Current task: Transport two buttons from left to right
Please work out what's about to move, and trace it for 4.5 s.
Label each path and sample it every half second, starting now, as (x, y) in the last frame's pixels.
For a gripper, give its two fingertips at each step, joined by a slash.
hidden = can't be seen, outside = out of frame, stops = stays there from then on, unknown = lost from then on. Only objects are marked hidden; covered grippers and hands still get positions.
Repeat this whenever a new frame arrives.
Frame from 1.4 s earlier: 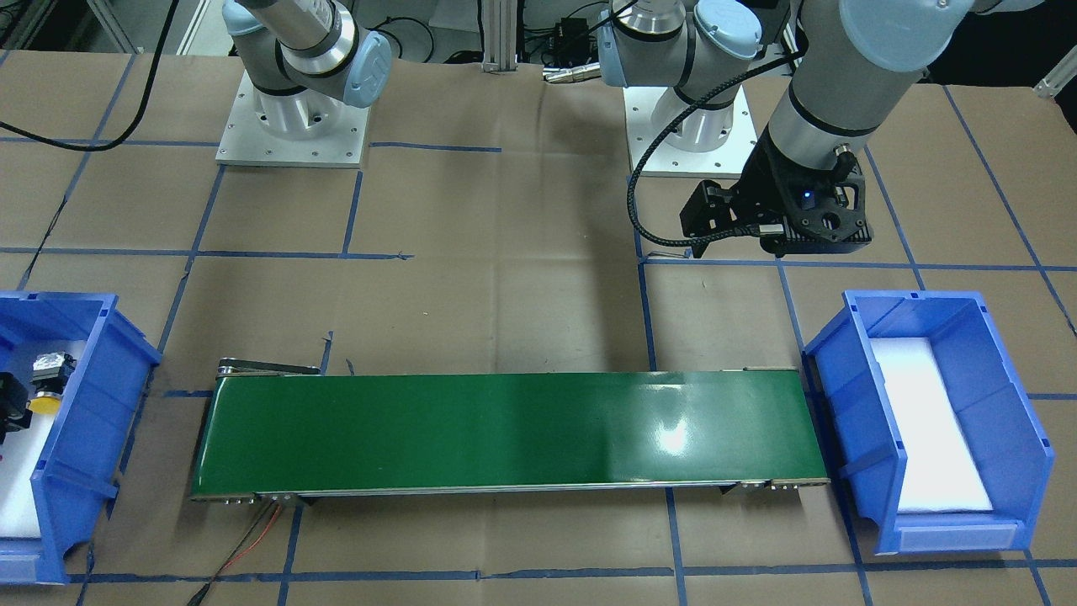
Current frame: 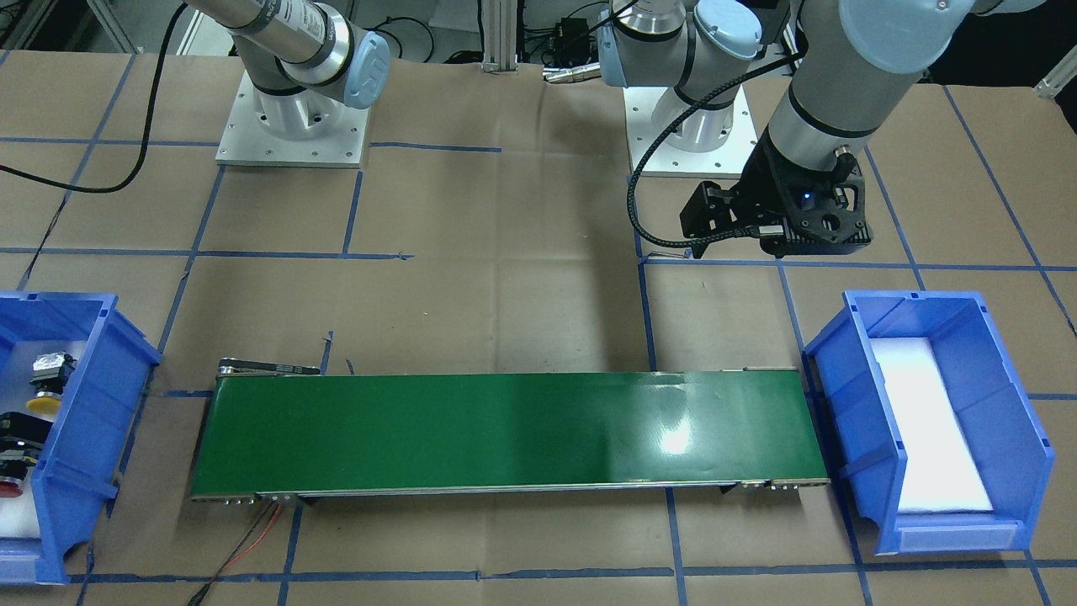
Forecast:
robot's right gripper: (44, 447)/outside outside (29, 313)/outside (206, 246)/(114, 227) (319, 224)/(233, 213) (326, 204)/(242, 195) (324, 197)/(239, 187) (329, 199)/(244, 191) stops

